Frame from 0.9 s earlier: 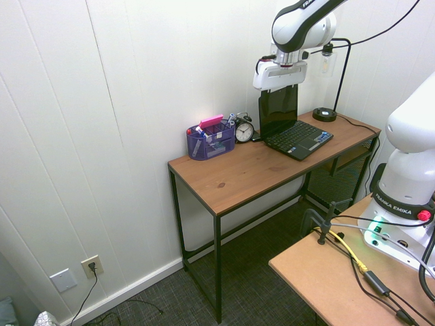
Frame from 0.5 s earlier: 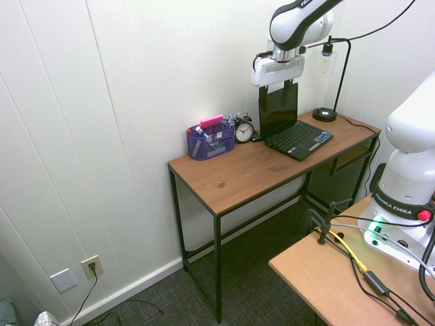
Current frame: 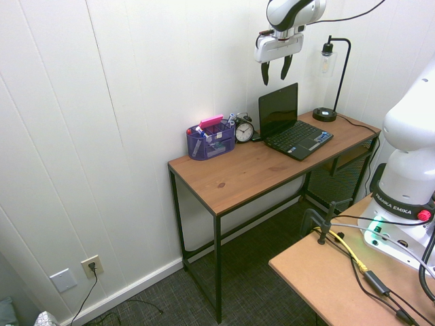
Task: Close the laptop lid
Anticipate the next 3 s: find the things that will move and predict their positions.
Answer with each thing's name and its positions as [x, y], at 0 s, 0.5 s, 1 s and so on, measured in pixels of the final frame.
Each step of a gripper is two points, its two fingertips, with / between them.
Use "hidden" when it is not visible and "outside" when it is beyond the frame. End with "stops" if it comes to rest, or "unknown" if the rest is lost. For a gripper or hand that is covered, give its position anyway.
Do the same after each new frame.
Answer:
robot gripper: [266, 86]/[282, 80] [260, 87]/[275, 82] [256, 91]/[271, 88] [260, 94]/[271, 91] [264, 96]/[269, 95] [272, 99]/[275, 99] [281, 103]/[283, 102]

